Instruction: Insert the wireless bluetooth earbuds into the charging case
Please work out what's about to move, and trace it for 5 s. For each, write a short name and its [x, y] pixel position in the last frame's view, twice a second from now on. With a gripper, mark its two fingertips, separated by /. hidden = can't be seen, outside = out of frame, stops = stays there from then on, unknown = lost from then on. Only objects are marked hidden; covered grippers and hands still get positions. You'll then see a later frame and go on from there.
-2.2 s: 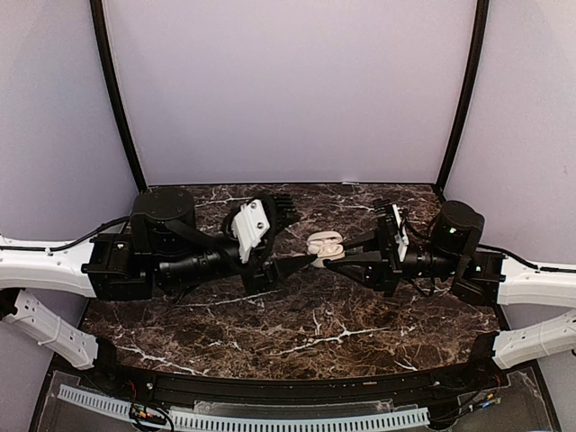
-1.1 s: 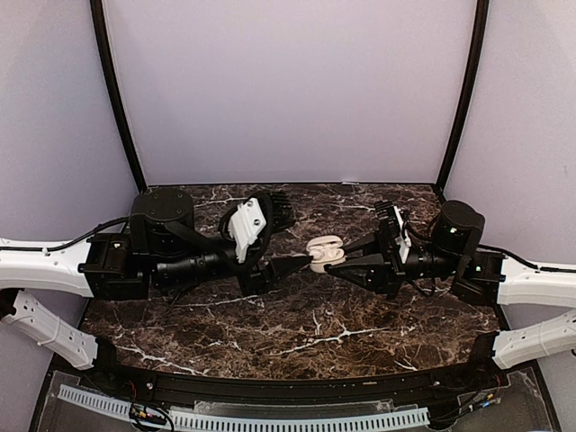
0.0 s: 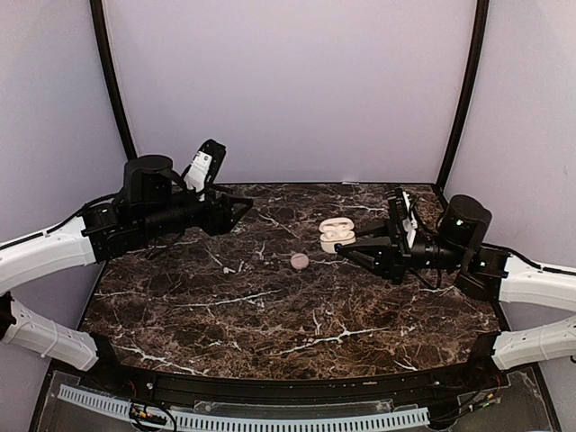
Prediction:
white charging case: [337, 235] [339, 236] [339, 237] [340, 237] [340, 238] [340, 238] [340, 237] [338, 235] [326, 245] [318, 260] [315, 266]
white earbud: [344, 235] [346, 236] [346, 237] [347, 236] [347, 237] [347, 237] [347, 236] [344, 234] [332, 244] [323, 260] hidden
white earbud: [229, 270] [229, 270] [229, 270] [229, 270] hidden hidden hidden hidden [264, 229] [291, 252] hidden
robot's left gripper: [234, 194]/[253, 205] [212, 252]/[231, 257] [215, 273]/[228, 276] [218, 270]/[229, 272] [225, 260]/[232, 262] [232, 259]/[236, 261] [234, 259]/[237, 261] [236, 247]/[240, 250] [257, 217]/[260, 223] [284, 243]/[286, 251] [297, 247]/[298, 255]
robot's right gripper: [340, 249]/[339, 240] [342, 249]/[342, 242] [342, 250]/[342, 243] [343, 250]/[343, 242] [343, 251]/[343, 243] [343, 251]/[343, 243] [343, 251]/[343, 243] [343, 244]/[344, 237] [329, 257]/[330, 249] [321, 274]/[321, 265] [316, 281]/[316, 272]

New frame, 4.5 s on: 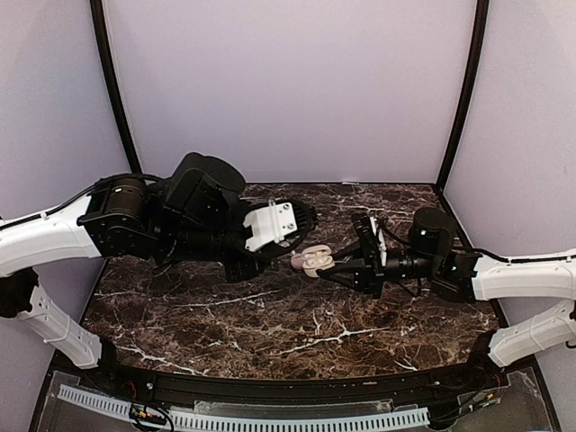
robot's left gripper: [284, 243]/[286, 251] [297, 247]/[298, 255] [307, 255]/[309, 263] [309, 256]/[310, 263] [309, 256]/[310, 263] [313, 253]/[315, 261] [311, 255]/[312, 262] [313, 254]/[314, 262] stops

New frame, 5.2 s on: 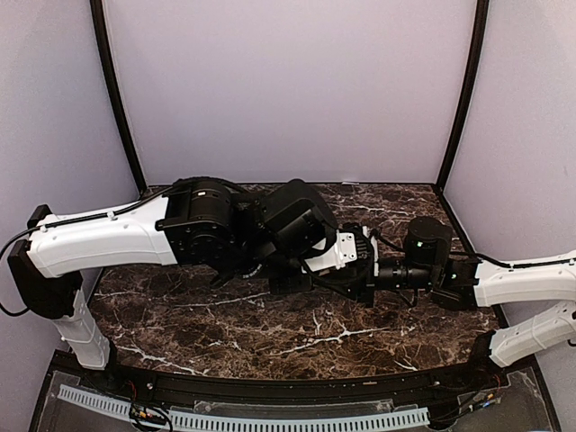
robot's left gripper: [314, 258]/[315, 266] [313, 255]/[315, 266] [313, 248]/[316, 264] [287, 215]/[299, 237] [304, 221]/[318, 231] [311, 228]/[321, 234] [315, 227]/[324, 232] [316, 230]/[324, 235] stops
robot's right gripper: [315, 279]/[316, 269] [315, 277]/[316, 268] [316, 272]/[317, 263] [318, 258]/[321, 250] [322, 251]/[325, 243] stops

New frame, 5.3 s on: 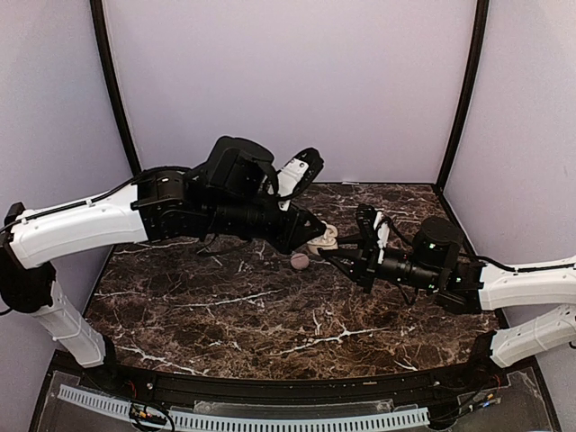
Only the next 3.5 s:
white charging case: [323, 239] [327, 236] [330, 234] [336, 229] [346, 228] [338, 252] [315, 295] [311, 301]
white earbud: [328, 240] [332, 240] [334, 239] [340, 234] [350, 231] [342, 252] [318, 292] hidden
white earbud: [326, 230] [313, 223] [312, 226] [325, 227] [339, 228] [332, 252] [311, 296] hidden
robot's left gripper: [319, 226]/[323, 229] [307, 220]/[311, 223] [306, 223]/[308, 226] [298, 206]/[302, 211] [272, 214]/[276, 216] [238, 241]/[256, 238] [229, 246]/[254, 241] [209, 235]/[237, 227]
robot's right gripper: [322, 253]/[326, 244] [328, 254]/[332, 244] [329, 247]/[333, 236] [329, 252]/[333, 243] [350, 232]/[355, 226] [335, 260]/[338, 256] [317, 301]/[320, 299] [325, 274]/[345, 266]

